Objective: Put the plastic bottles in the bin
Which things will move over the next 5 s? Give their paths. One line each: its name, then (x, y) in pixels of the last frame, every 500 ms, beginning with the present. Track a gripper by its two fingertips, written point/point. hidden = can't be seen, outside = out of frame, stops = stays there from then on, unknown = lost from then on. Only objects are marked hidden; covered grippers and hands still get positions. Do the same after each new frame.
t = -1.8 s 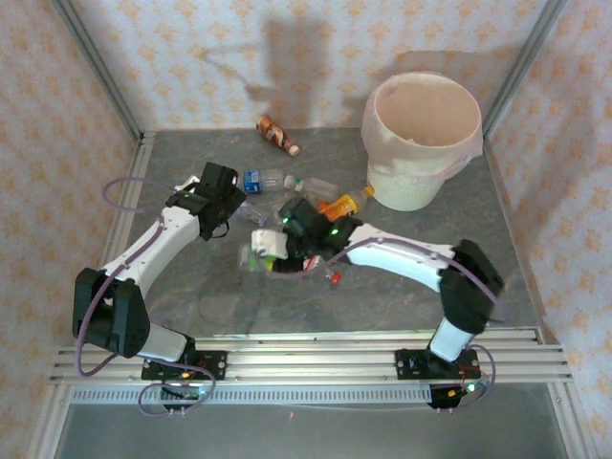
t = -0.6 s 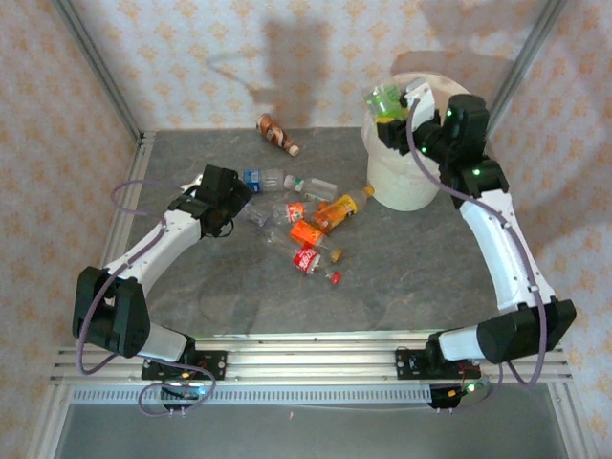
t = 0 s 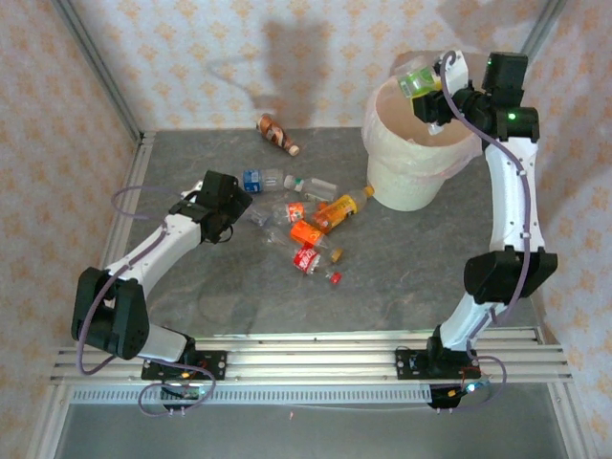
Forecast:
green-label plastic bottle: (423, 93) (415, 125) hidden hidden hidden hidden hidden hidden hidden hidden hidden
red-label cola bottle: (302, 257) (302, 257) (295, 263) (293, 268) (290, 273) (291, 273) (297, 266) (296, 262) (292, 258) (306, 232) (325, 201)
orange-label bottle with gold cap: (314, 239) (314, 239) (311, 245) (309, 248) (307, 251) (308, 250) (310, 246) stops
robot's left gripper: (219, 226)/(241, 200) (212, 230)/(233, 203) (212, 231)/(234, 205) (216, 242)/(236, 214) (227, 291)/(248, 262) (246, 273)/(263, 243) (257, 267)/(273, 241) (262, 259)/(274, 244) (257, 250)/(272, 238) (267, 183)/(286, 177) (300, 143)/(319, 145)
robot's right gripper: (413, 99)/(428, 90) (410, 134)/(419, 123) (404, 146)/(419, 125) (411, 105)/(442, 89) (409, 114)/(447, 110) (412, 155)/(450, 149) (409, 156)/(447, 152) (407, 157)/(444, 152) (404, 152)/(439, 148) (397, 154)/(430, 147) (364, 169)/(391, 156)

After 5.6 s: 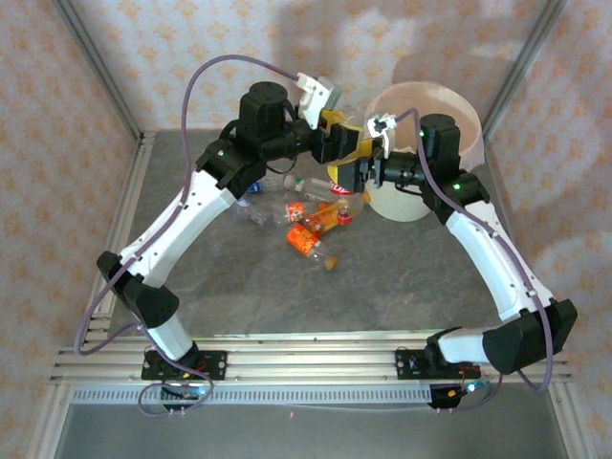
red-label cola bottle: (348, 164) (353, 165) (358, 162) (381, 138) (408, 109) (416, 99) (400, 116) (394, 119) (394, 116) (404, 118) (406, 136)
robot's left gripper: (344, 117)/(360, 130) (356, 116)/(370, 131) (343, 112)/(371, 133) (274, 124)/(314, 128) (238, 150)/(276, 141) (226, 160)/(261, 147) (224, 174)/(258, 159) (217, 175)/(251, 159) (219, 178)/(253, 162) stops
robot's right gripper: (330, 169)/(346, 152) (334, 162)/(342, 150) (339, 157)/(350, 148) (371, 113)/(389, 110) (409, 57)/(430, 57) (402, 96)/(418, 95) (383, 116)/(402, 112) (379, 126)/(399, 121) (389, 119)/(401, 117) (399, 125)/(415, 121) (391, 136)/(419, 130)

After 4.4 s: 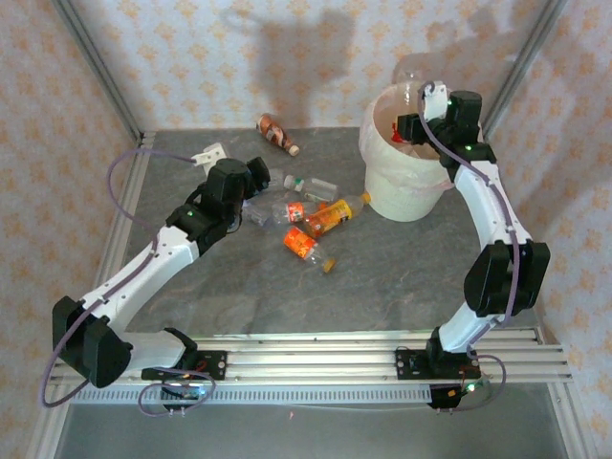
red-label cola bottle: (404, 114) (406, 136) stops
orange-label bottle with gold cap: (308, 249) (308, 249) (308, 249) (308, 249) (306, 250) (303, 251) (304, 242) (326, 187) (376, 127) (425, 101) (449, 111)
robot's left gripper: (221, 179)/(255, 163) (222, 181)/(256, 165) (225, 183)/(258, 166) (223, 189)/(254, 170) (216, 194)/(244, 171) (210, 202)/(236, 178) (214, 205)/(240, 181) (220, 208)/(246, 185) stops
robot's right gripper: (401, 118)/(415, 115) (390, 136)/(417, 130) (403, 104)/(438, 105) (331, 167)/(360, 149) (291, 245)/(311, 228) (288, 263)/(307, 246) (294, 251)/(307, 239) (314, 189)/(331, 181) (365, 116)/(386, 113) (415, 100)/(436, 100) (447, 112)/(469, 113)

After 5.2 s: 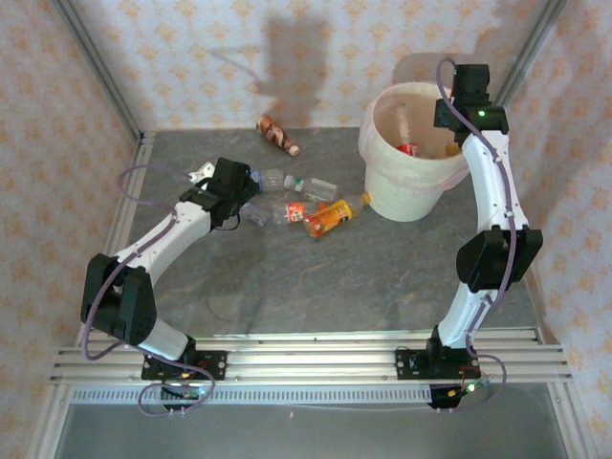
orange-label bottle with gold cap: (454, 119) (433, 146) (433, 146) hidden hidden hidden hidden hidden hidden (433, 146) (433, 146)
clear unlabelled bottle: (247, 210) (247, 210) (247, 210) (247, 210) (247, 209) (242, 215) (259, 195) (277, 175) (295, 163) (313, 156) (316, 158)
robot's left gripper: (219, 208)/(244, 185) (221, 209)/(246, 186) (218, 215)/(242, 191) (217, 209)/(239, 186) (223, 210)/(240, 191) (225, 214)/(236, 202) (226, 209)/(237, 199) (255, 167)/(269, 160) (297, 144)/(310, 141) (306, 139)/(318, 136) (312, 140)/(323, 136)
robot's right gripper: (448, 112)/(475, 113) (448, 112)/(490, 116) (445, 114)/(486, 123) (431, 131)/(469, 139) (433, 134)/(472, 143) (432, 137)/(471, 146) (422, 140)/(459, 147) (370, 149)/(403, 146) (318, 170)/(341, 164) (296, 182)/(312, 174) (302, 174)/(314, 171)

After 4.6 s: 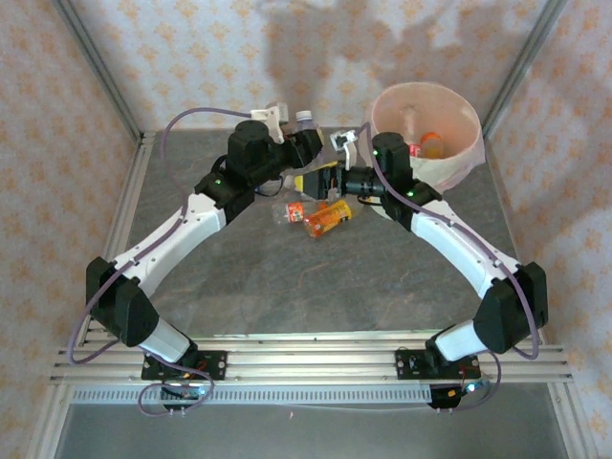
clear unlabelled bottle: (316, 155) (316, 158) (318, 161) (337, 160) (379, 123) (424, 105) (434, 119) (431, 125) (428, 131) stops
robot's left gripper: (307, 137)/(319, 134) (312, 140)/(324, 136) (309, 145)/(331, 138) (280, 140)/(308, 131) (239, 154)/(269, 136) (235, 163)/(264, 142) (231, 171)/(260, 149) (236, 170)/(265, 149) (241, 172)/(269, 152) stops
robot's right gripper: (297, 181)/(313, 173) (302, 175)/(314, 171) (307, 178)/(317, 175) (328, 177)/(339, 175) (368, 137)/(381, 136) (414, 118)/(427, 120) (425, 128)/(438, 130) (417, 133)/(455, 135) (427, 124)/(466, 129) (418, 127)/(455, 131) (416, 141)/(455, 140)

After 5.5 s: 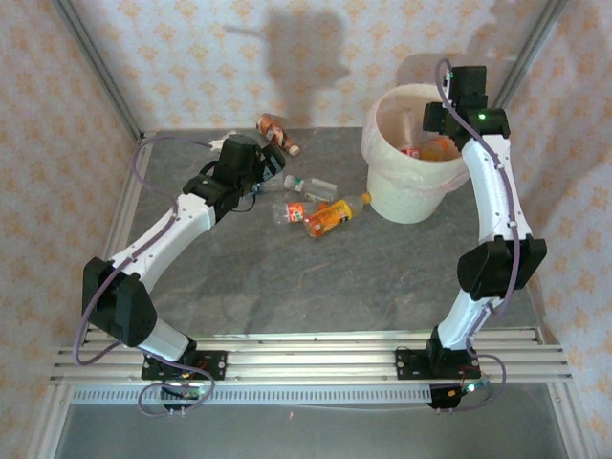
blue-label water bottle: (259, 181) (259, 181) (259, 181) (259, 181) (259, 180) (259, 179) (259, 181) (258, 184) (269, 180) (303, 160) (332, 143)
robot's left gripper: (245, 175)/(274, 156) (244, 175)/(273, 155) (240, 185)/(268, 165) (238, 194)/(265, 174) (240, 189)/(263, 167) (243, 187)/(259, 161) (243, 187)/(256, 161) (245, 184)/(255, 168) (240, 171)/(252, 157) (290, 141)/(307, 132) (329, 129)/(345, 124)
robot's right gripper: (433, 117)/(456, 118) (428, 114)/(449, 115) (428, 117)/(462, 121) (417, 118)/(452, 123) (413, 115)/(448, 118) (399, 136)/(434, 134) (392, 153)/(426, 150) (393, 154)/(427, 152) (389, 153)/(422, 154) (364, 155)/(393, 152) (346, 154)/(368, 154)

